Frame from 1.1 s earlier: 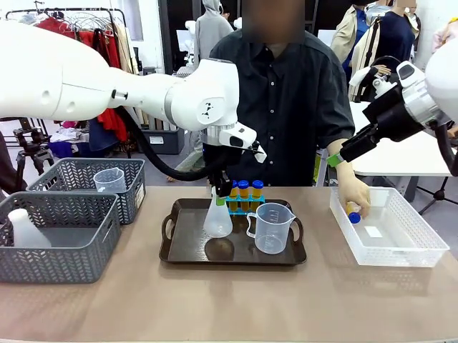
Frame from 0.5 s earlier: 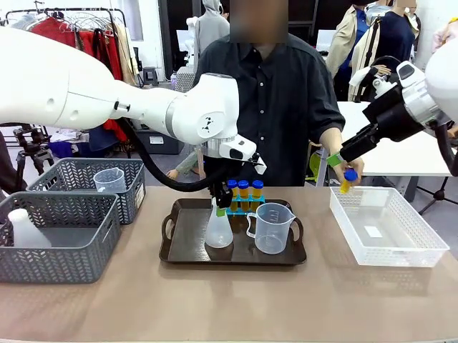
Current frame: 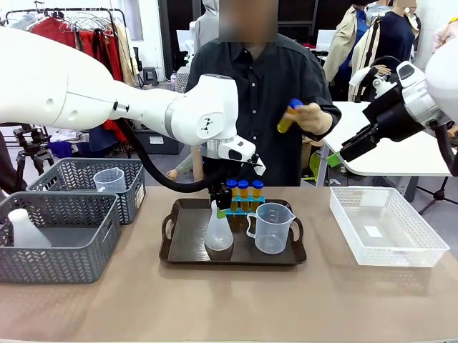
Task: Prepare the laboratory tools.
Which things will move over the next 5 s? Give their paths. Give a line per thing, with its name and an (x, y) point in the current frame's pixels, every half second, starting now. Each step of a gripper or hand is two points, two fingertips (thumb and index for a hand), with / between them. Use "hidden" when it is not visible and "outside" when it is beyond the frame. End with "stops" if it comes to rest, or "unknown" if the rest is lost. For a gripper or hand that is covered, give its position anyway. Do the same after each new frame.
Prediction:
blue-capped test tube with yellow liquid: (289, 116) (265, 76) (253, 44) (252, 27) (251, 10) (253, 14) (245, 44) (227, 121) (219, 171) (221, 189) (221, 196)
hand on the left: (204, 194)/(199, 204) (203, 194)/(198, 204) (203, 192)/(198, 202) (204, 191)/(199, 201) (205, 190)/(200, 200) (205, 190)/(200, 199) (206, 189)/(201, 199) (207, 190)/(202, 200) (210, 190)/(205, 200) (213, 189)/(208, 199) (219, 190)/(214, 200)
hand on the right: (285, 115)/(296, 108) (258, 72)/(264, 61) (253, 37)/(255, 23) (252, 22)/(255, 12) (252, 6)/(255, 2) (254, 6)/(257, 0) (245, 37)/(244, 32) (226, 116)/(224, 111) (220, 160)/(219, 155) (228, 163)/(224, 163) (258, 175)/(256, 179)
robot's left gripper: (222, 217)/(216, 206) (224, 215)/(215, 198) (224, 213)/(215, 196) (225, 214)/(216, 196) (225, 214)/(215, 197) (224, 206)/(216, 189) (221, 174)/(214, 160) (200, 144)/(192, 128) (182, 145)/(175, 129) stops

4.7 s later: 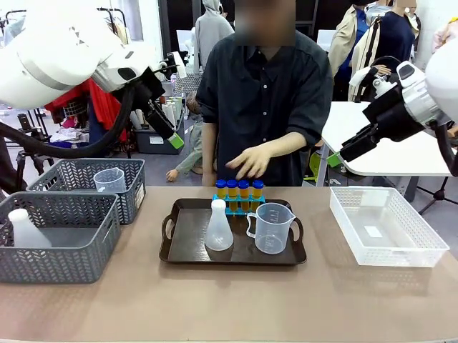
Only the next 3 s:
hand on the left: (215, 189)/(210, 199) (222, 191)/(217, 201) (228, 194)/(223, 204) (226, 193)/(221, 203) (223, 192)/(218, 202) (219, 193)/(214, 203) (216, 194)/(211, 204)
hand on the right: (230, 164)/(226, 166) (276, 181)/(275, 187) (311, 195)/(314, 205) (306, 197)/(309, 207) (303, 197)/(306, 207) (299, 197)/(302, 207) (298, 197)/(301, 207)

